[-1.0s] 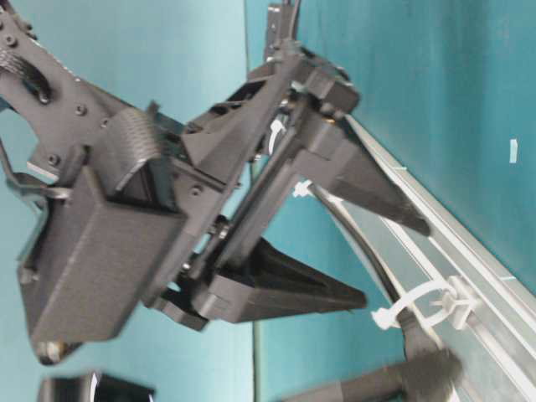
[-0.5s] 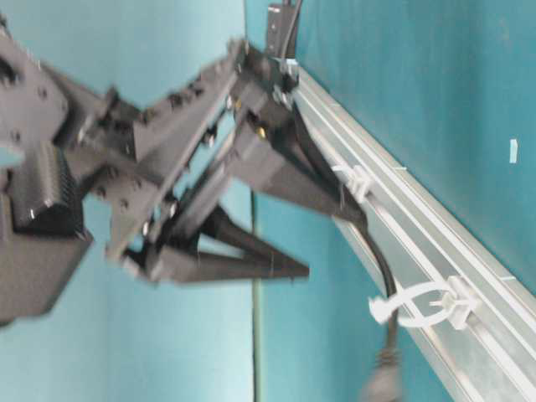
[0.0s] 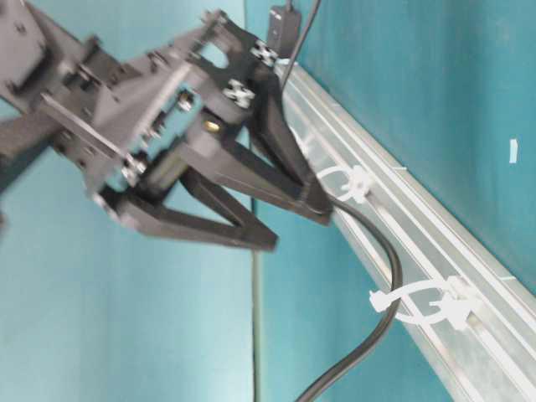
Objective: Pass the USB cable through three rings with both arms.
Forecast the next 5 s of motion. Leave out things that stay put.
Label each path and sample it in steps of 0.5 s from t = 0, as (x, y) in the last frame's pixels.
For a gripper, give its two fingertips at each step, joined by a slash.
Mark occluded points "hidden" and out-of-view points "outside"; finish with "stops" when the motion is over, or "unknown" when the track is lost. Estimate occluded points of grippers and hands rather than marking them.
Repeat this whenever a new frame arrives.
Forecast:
left gripper: (327, 218)/(276, 243) (315, 214)/(265, 237) (304, 211)/(255, 232) (284, 210)/(237, 229) (253, 212)/(210, 229) (187, 181)/(156, 193) (91, 115)/(82, 120) outside outside outside outside

